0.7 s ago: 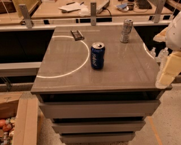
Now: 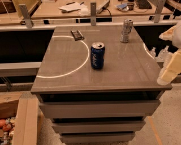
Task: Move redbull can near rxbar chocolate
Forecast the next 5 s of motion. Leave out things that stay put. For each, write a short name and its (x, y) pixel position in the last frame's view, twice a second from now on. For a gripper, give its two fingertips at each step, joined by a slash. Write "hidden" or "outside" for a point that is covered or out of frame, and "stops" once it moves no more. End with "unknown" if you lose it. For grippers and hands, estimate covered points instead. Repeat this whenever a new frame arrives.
robot gripper: (161, 82)/(160, 37) (161, 73)/(171, 32) (158, 65)/(177, 30) (154, 57)/(180, 29) (150, 51)/(178, 28) (146, 48)/(175, 28) (141, 46)/(168, 28) (133, 44)/(158, 28) (125, 43)/(147, 29) (118, 42)/(140, 28) (114, 38)/(137, 26)

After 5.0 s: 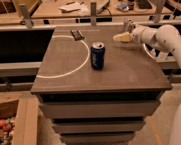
silver Red Bull can: (126, 31) (123, 29) (119, 28) (115, 26) (108, 26) (102, 25) (98, 26) (94, 27) (91, 28) (88, 28) (88, 28)
robot gripper: (114, 38)/(137, 26) (113, 35)/(130, 25) (111, 31)/(124, 24) (108, 28)/(118, 24) (101, 27)/(112, 23) (95, 26)/(105, 22) (91, 27)/(101, 23) (87, 28)/(97, 24) (84, 29)/(94, 25) (81, 29)/(91, 25) (81, 29)/(91, 25)

